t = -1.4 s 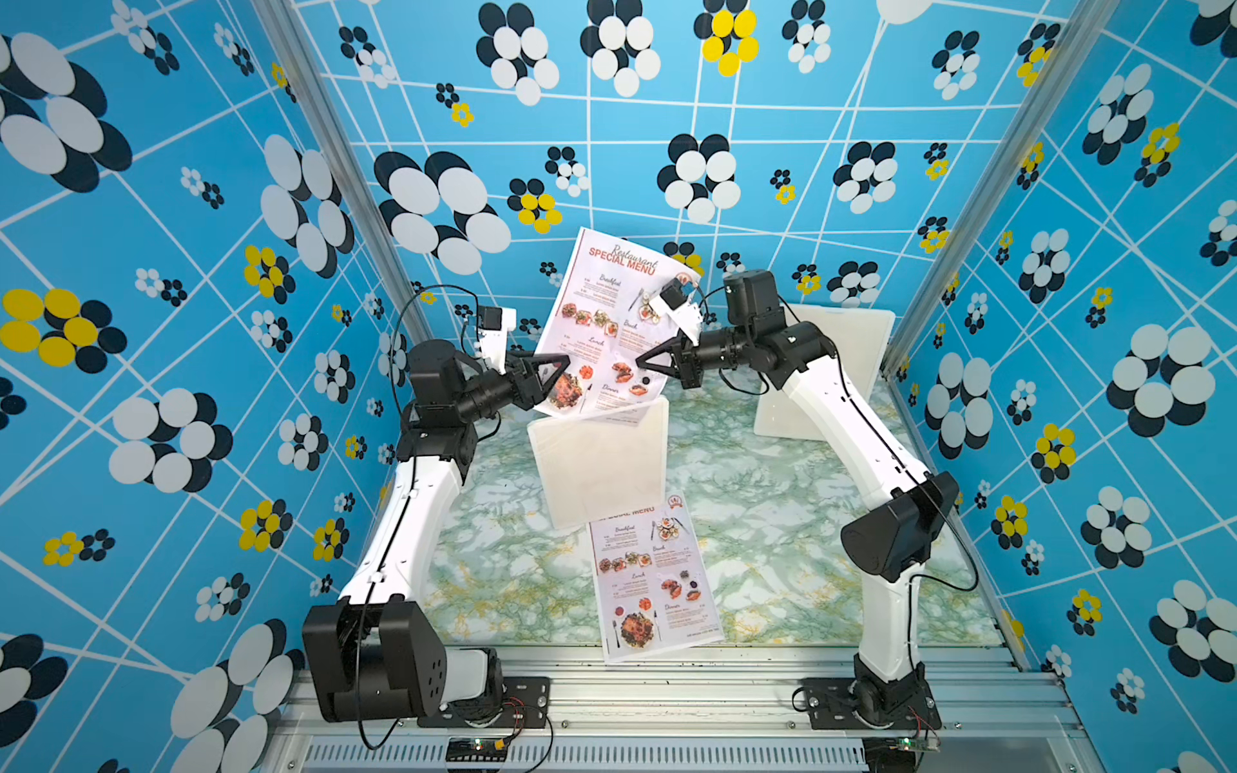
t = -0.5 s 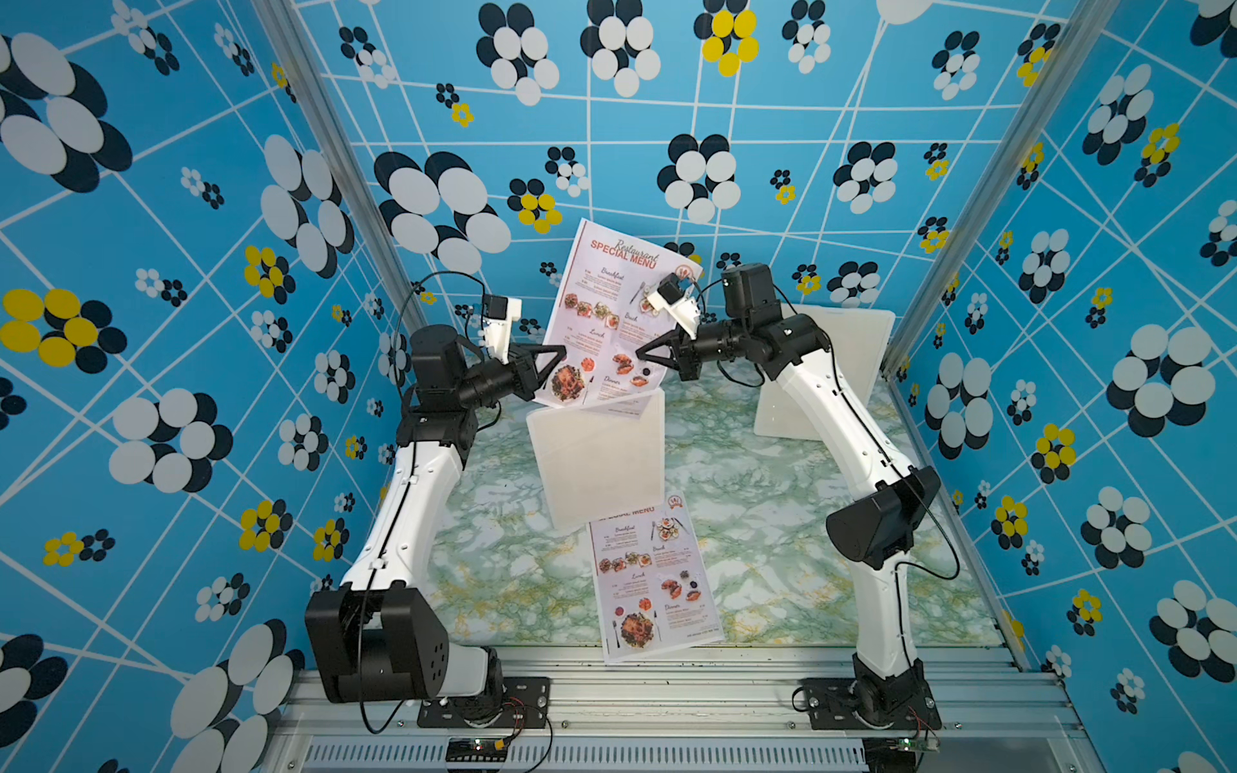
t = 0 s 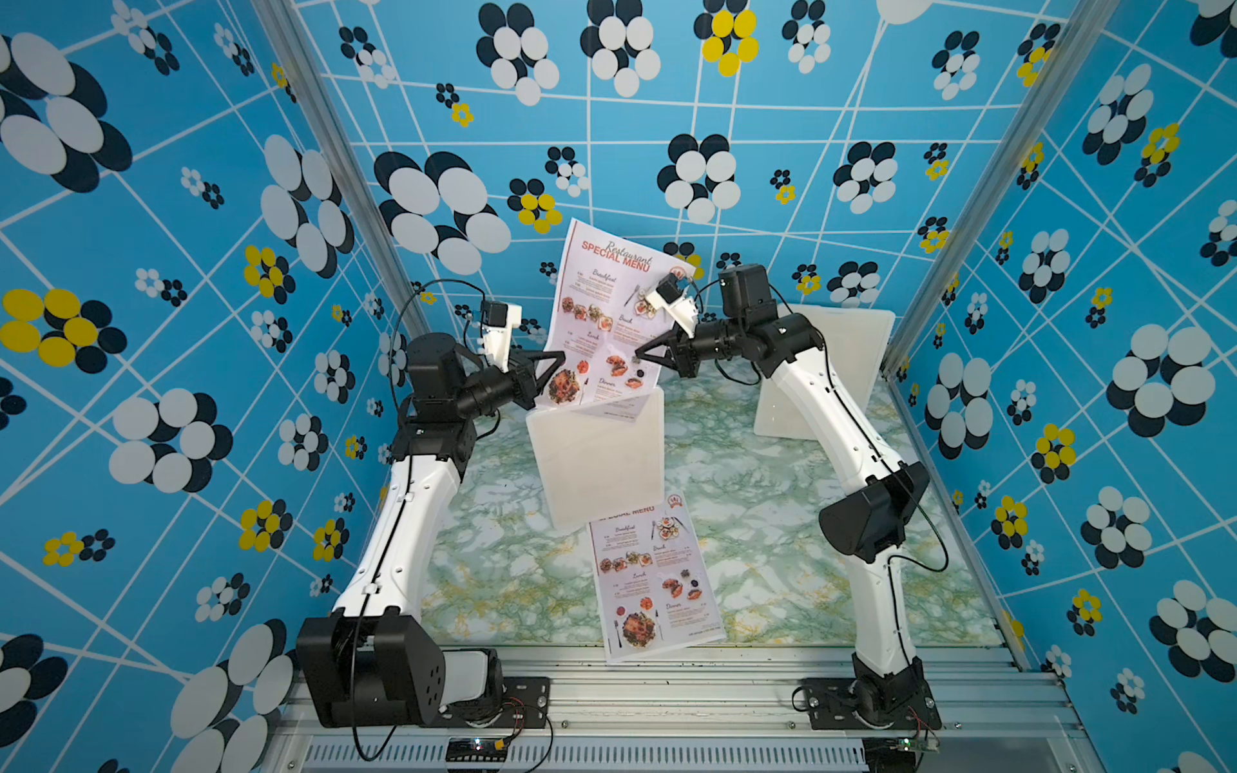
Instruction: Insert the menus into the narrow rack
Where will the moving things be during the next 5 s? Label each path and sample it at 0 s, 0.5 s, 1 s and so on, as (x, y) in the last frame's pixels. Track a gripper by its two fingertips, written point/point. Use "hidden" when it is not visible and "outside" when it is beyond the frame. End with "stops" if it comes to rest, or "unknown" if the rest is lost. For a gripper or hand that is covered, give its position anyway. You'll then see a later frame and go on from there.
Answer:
robot's left gripper: (563, 355)/(563, 356) (561, 363)/(565, 365) (556, 358)/(569, 364) (559, 366)/(562, 367) (559, 374)/(561, 375) (556, 377)/(559, 379) (544, 383)/(563, 391) (532, 328)/(559, 339) (552, 316)/(561, 320) (561, 327)/(562, 327) (567, 343)/(567, 343)

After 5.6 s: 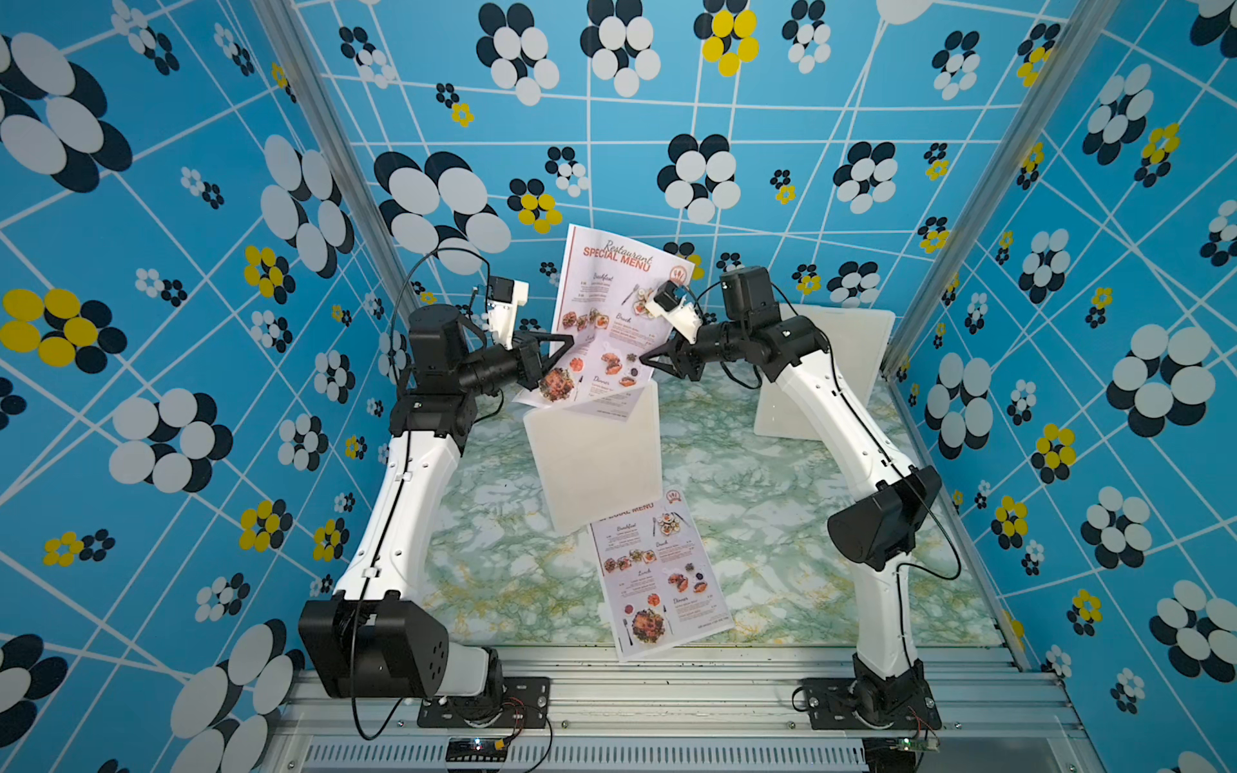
robot's left gripper: (572, 339)/(572, 340) (573, 338)/(574, 339) (572, 343)/(573, 343) (572, 350)/(573, 350) (572, 354)/(573, 354) (572, 363)/(573, 363) (559, 371)/(561, 372) (551, 377)/(559, 379) (553, 350)/(555, 351) (554, 357)/(555, 357) (554, 363)/(555, 363)
robot's right gripper: (641, 359)/(648, 344) (642, 356)/(642, 355) (642, 347)/(642, 347) stops

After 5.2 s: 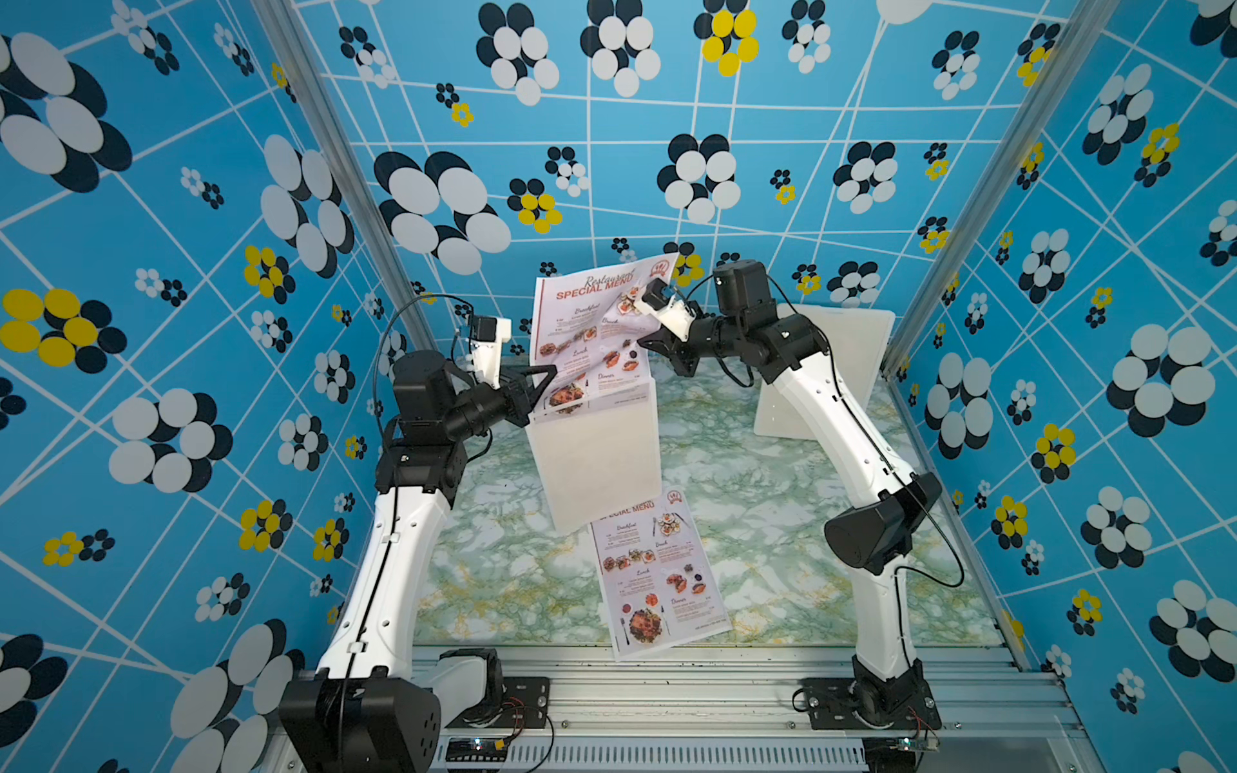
printed special menu sheet: (593, 342) (593, 345) (591, 347) (585, 348) (574, 344) (564, 341) (560, 342) (560, 346) stops
robot's left gripper: (554, 369)/(554, 369) (552, 374)/(553, 374) (551, 378)/(552, 378) (552, 387)/(552, 387) (547, 386)/(552, 387) (538, 385)/(539, 385) (538, 390)/(539, 390) (538, 391)/(539, 391) stops
robot's right gripper: (641, 342)/(641, 341) (638, 340)/(638, 339) (631, 337)/(632, 335) (634, 336)/(635, 334) (639, 348)/(650, 325) (641, 347)/(653, 322) (626, 355)/(637, 331) (627, 370)/(639, 347) (645, 421)/(661, 400) (635, 417)/(650, 397) (631, 419)/(643, 401)

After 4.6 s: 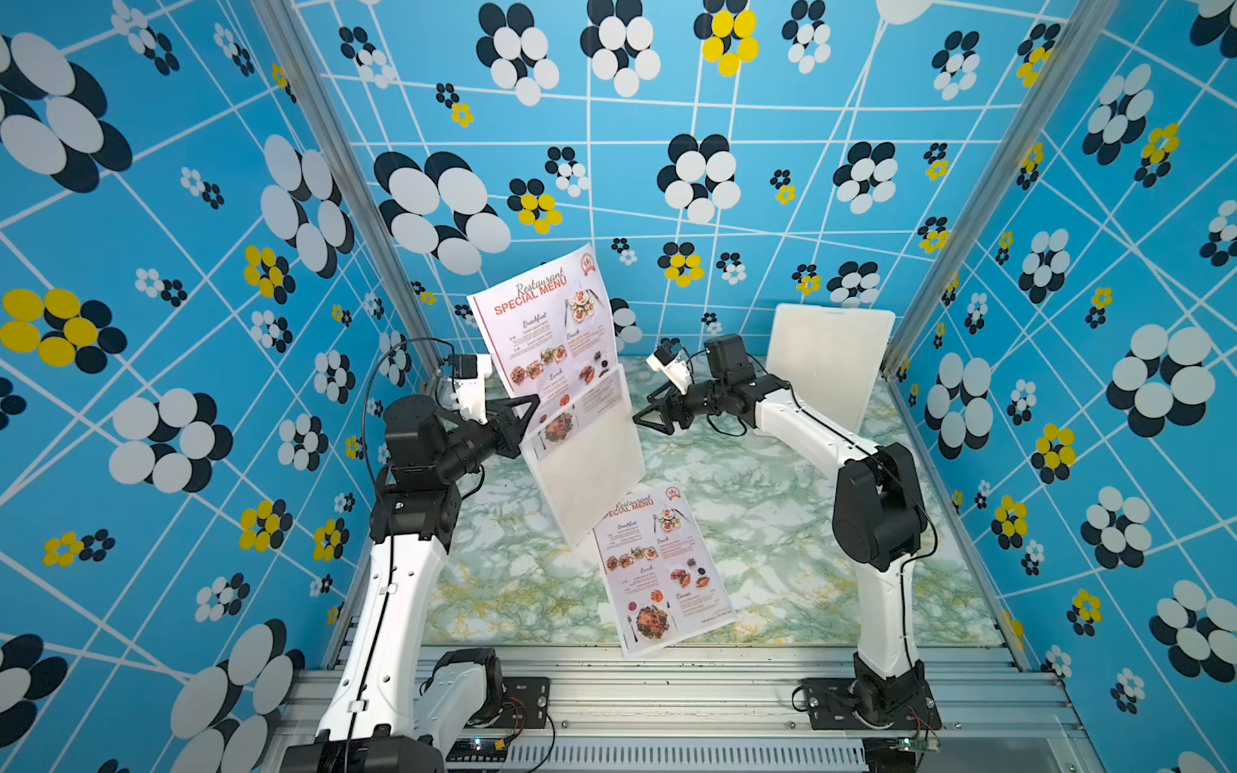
printed special menu sheet: (559, 350) (556, 354) (552, 358) (547, 362) (547, 370) (549, 375) (550, 378) (551, 381) stops
robot's left gripper: (536, 398)/(537, 398) (536, 401)/(537, 401) (533, 409)/(537, 410) (519, 386)/(541, 389) (527, 383)/(528, 383) (529, 399)/(530, 399) (528, 394)/(529, 394) (530, 394)/(531, 394) (531, 403)/(532, 404) (511, 386)/(550, 393) (521, 371)/(524, 372)

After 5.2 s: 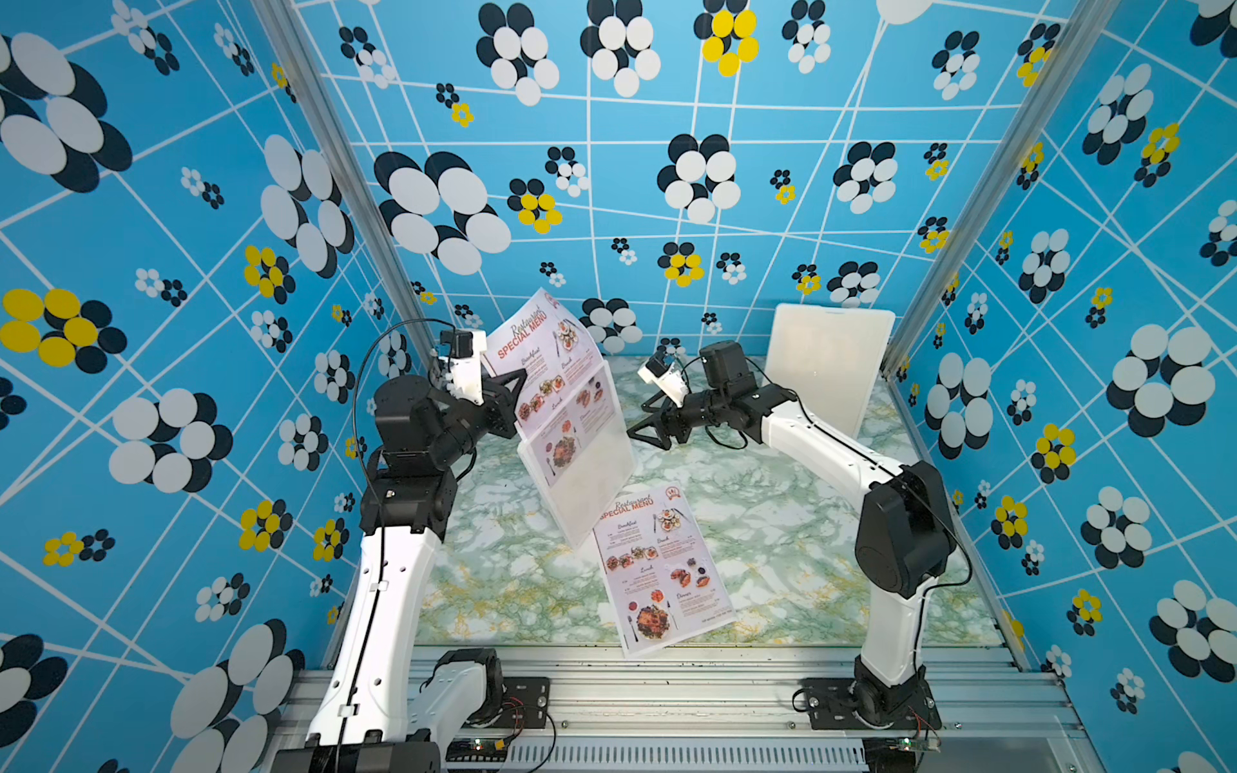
printed special menu sheet: (555, 388) (559, 394) (560, 396) (559, 398) (561, 403) (565, 409) (566, 413) (568, 417) (573, 427) (576, 433) (578, 437)
robot's left gripper: (523, 372)/(524, 373) (526, 386)/(527, 387) (531, 397)/(539, 399) (527, 381)/(534, 383) (534, 389)/(535, 389) (544, 405)/(545, 405) (531, 387)/(544, 392) (539, 394)/(540, 394) (549, 411)/(550, 411) (534, 395)/(548, 401) (543, 403)/(543, 403)

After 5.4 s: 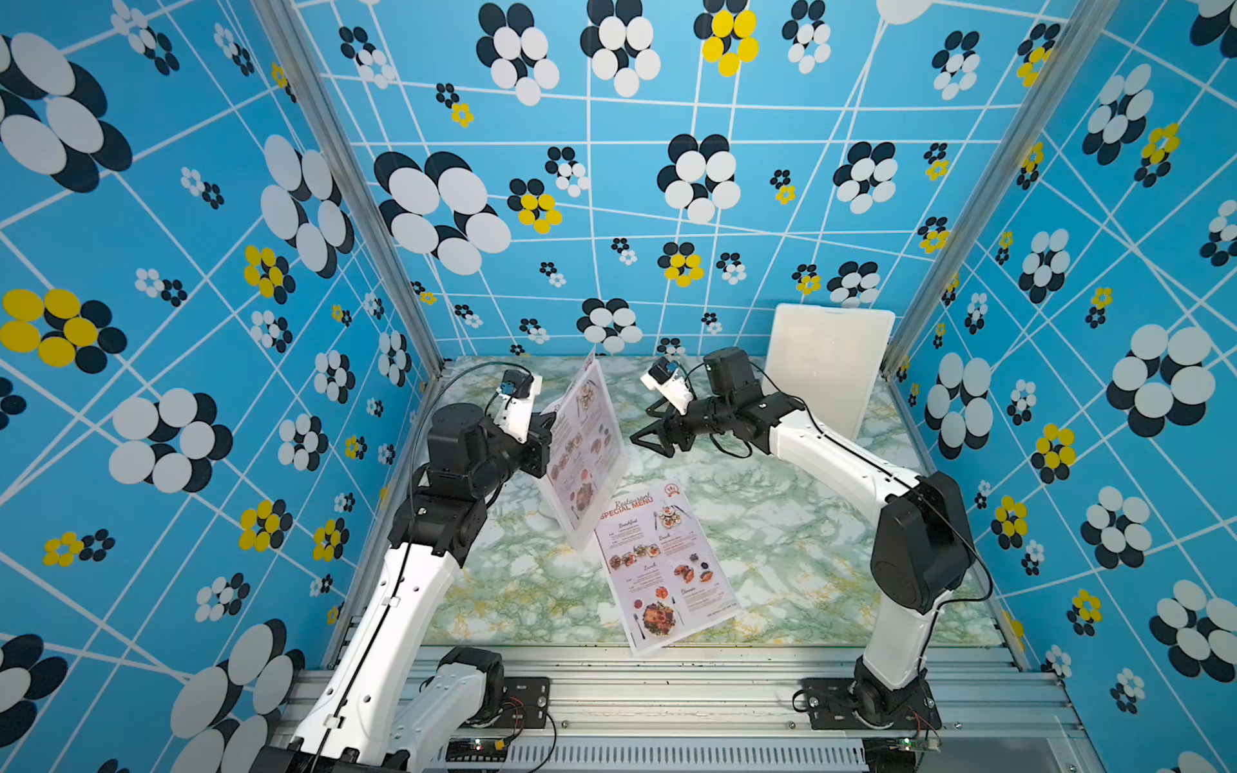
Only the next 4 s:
printed special menu sheet: (580, 441) (575, 441) (574, 449) (574, 454) (574, 461) stops
robot's left gripper: (554, 416)/(555, 416) (494, 395)/(552, 411) (442, 413)/(502, 409) (445, 424)/(504, 419) (448, 429)/(506, 424) stops
robot's right gripper: (632, 439)/(647, 413) (609, 371)/(637, 343) (539, 379)/(571, 347) (544, 383)/(575, 349) (550, 389)/(581, 355) (538, 384)/(570, 344) (539, 404)/(568, 365) (547, 400)/(577, 361) (556, 393)/(588, 355)

